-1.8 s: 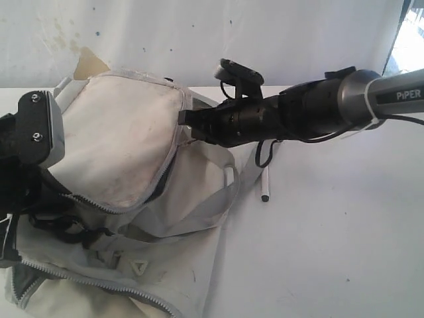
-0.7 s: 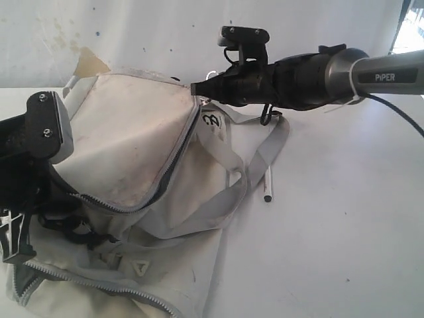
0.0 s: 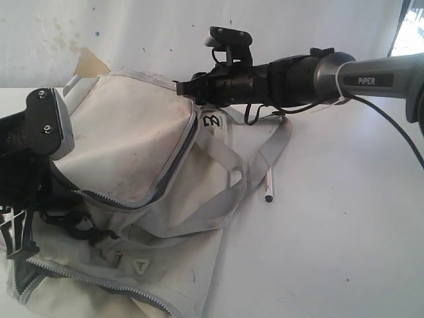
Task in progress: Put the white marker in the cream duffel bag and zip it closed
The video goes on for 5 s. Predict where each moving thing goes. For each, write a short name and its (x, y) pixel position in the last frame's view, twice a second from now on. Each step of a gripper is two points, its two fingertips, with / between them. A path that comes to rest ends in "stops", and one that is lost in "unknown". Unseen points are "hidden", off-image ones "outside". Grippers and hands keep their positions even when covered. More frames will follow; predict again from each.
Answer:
cream duffel bag: (119, 201) (117, 201) (116, 201) (116, 201) (116, 201) (115, 201) (114, 200) (112, 197) stops
robot's left gripper: (79, 199)/(79, 201) (77, 185)/(84, 215) (82, 182)/(99, 214) (94, 178)/(119, 223) (122, 206)/(135, 234) (122, 181)/(124, 183) (81, 125)/(84, 125) (77, 76)/(80, 76) (81, 85)/(84, 85) (75, 85)/(78, 84) (60, 83)/(63, 82)
robot's right gripper: (182, 92)/(198, 92) (186, 118)/(208, 119) (239, 154)/(249, 152) (306, 186)/(317, 186) (316, 191)/(327, 190) (316, 190)/(327, 190) (310, 173)/(321, 173) (293, 189)/(315, 188) (268, 185)/(291, 183) (265, 182)/(286, 177) (250, 185)/(270, 178)

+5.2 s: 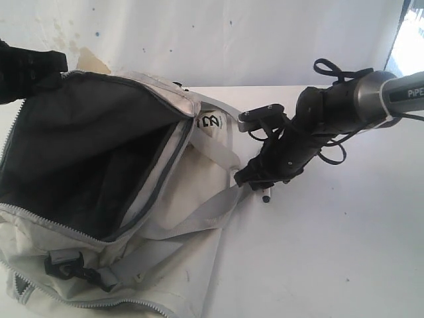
white marker: (266, 176) (264, 177) (283, 195) (337, 205) (325, 173) (274, 170) (215, 185) (178, 213) (156, 196) (139, 164) (125, 161)
robot's right gripper: (251, 187)/(270, 179) (259, 195)/(272, 188) (293, 214)/(300, 210) (352, 226)/(360, 222) (337, 196)/(345, 191) (280, 193)/(287, 191) (228, 207)/(234, 204) (189, 265)/(196, 261) (153, 207)/(161, 207) (117, 185)/(125, 189) (123, 164)/(131, 170)

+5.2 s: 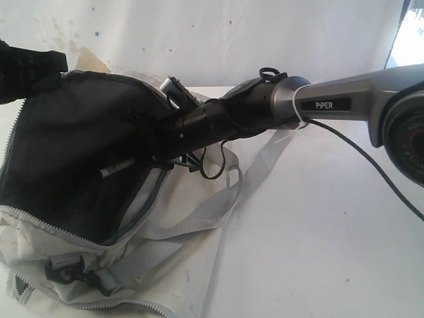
cream duffel bag: (110, 195) (110, 195) (112, 198) (114, 200) (115, 201) (115, 201) (115, 201) (115, 201) (116, 201) (121, 201) (136, 189)
robot's left gripper: (60, 83)/(63, 82) (61, 85)/(64, 84) (73, 111)/(75, 111) (59, 115)/(111, 113) (29, 118)/(78, 113) (19, 137)/(67, 133) (29, 170)/(75, 164) (36, 180)/(75, 174) (53, 177)/(59, 176) (58, 162)/(60, 162) (86, 121)/(88, 121)
robot's right gripper: (116, 153)/(132, 164) (163, 196)/(166, 198) (235, 192)/(236, 192) (236, 194)/(237, 194) (227, 163)/(236, 162) (213, 122)/(230, 120) (182, 110)/(204, 104) (176, 115)/(195, 112) (181, 118)/(183, 118) (197, 128)/(199, 128) (237, 129)/(239, 129)

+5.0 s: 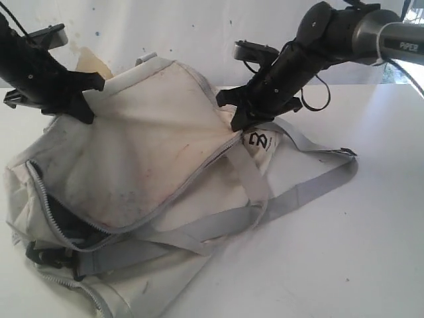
cream duffel bag: (136, 189) (175, 169) (198, 172) (221, 188) (221, 188) (221, 188) (222, 188) (223, 187) (220, 179) (211, 169) (201, 159)
robot's left gripper: (86, 121)/(88, 121) (136, 88)/(137, 87) (160, 101)/(161, 100) (129, 94)/(148, 87) (69, 85)/(97, 82) (64, 139)/(96, 133) (92, 161)/(139, 144) (105, 170)/(147, 151) (133, 136)/(135, 135) (122, 84)/(124, 83) (81, 102)/(118, 96)
robot's right gripper: (237, 129)/(239, 129) (275, 140)/(278, 140) (310, 163)/(314, 163) (320, 172)/(352, 170) (315, 144)/(351, 141) (328, 133)/(358, 133) (320, 152)/(349, 150) (317, 154)/(347, 153) (320, 165)/(324, 165) (309, 148)/(312, 149) (307, 141)/(311, 143)

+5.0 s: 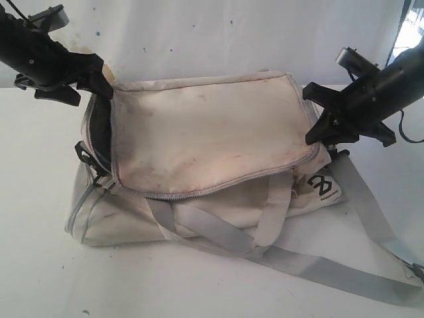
robot's left gripper: (81, 102)/(118, 96) (108, 134)/(128, 129) (180, 179)/(200, 180) (236, 177)/(255, 181) (269, 196)/(287, 205) (285, 179)/(302, 189) (282, 165)/(298, 176) (279, 168)/(298, 172) (282, 168)/(300, 172) (292, 167)/(310, 169) (297, 167)/(307, 168)
robot's right gripper: (307, 141)/(311, 143) (307, 138)/(310, 140) (308, 136)/(311, 138) (307, 137)/(310, 139) (307, 137)/(310, 139) (305, 135)/(308, 137) (293, 124)/(296, 127) stops

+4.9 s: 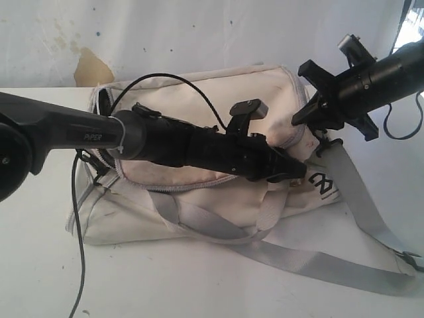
cream duffel bag: (199, 156) (199, 156) (199, 156) (200, 156) (200, 157) (201, 156) (201, 156) (202, 157) (218, 159) (229, 161) (231, 161)
robot's left gripper: (299, 171)/(310, 173) (289, 165)/(303, 166) (294, 165)/(295, 165) (290, 186)/(290, 186) (243, 202)/(244, 202) (146, 175)/(147, 176) (103, 136)/(104, 137) (83, 110)/(84, 111) (105, 130)/(106, 131) (127, 144)/(128, 144) (159, 148)/(160, 148)
robot's right gripper: (292, 123)/(295, 125) (292, 122)/(295, 125) (292, 122)/(294, 124) (292, 124)/(295, 126) (298, 131)/(301, 133) (303, 131)/(306, 133) (305, 132)/(308, 133) (320, 136)/(323, 137) (335, 143)/(338, 144) (325, 136)/(341, 138) (315, 116)/(349, 121)

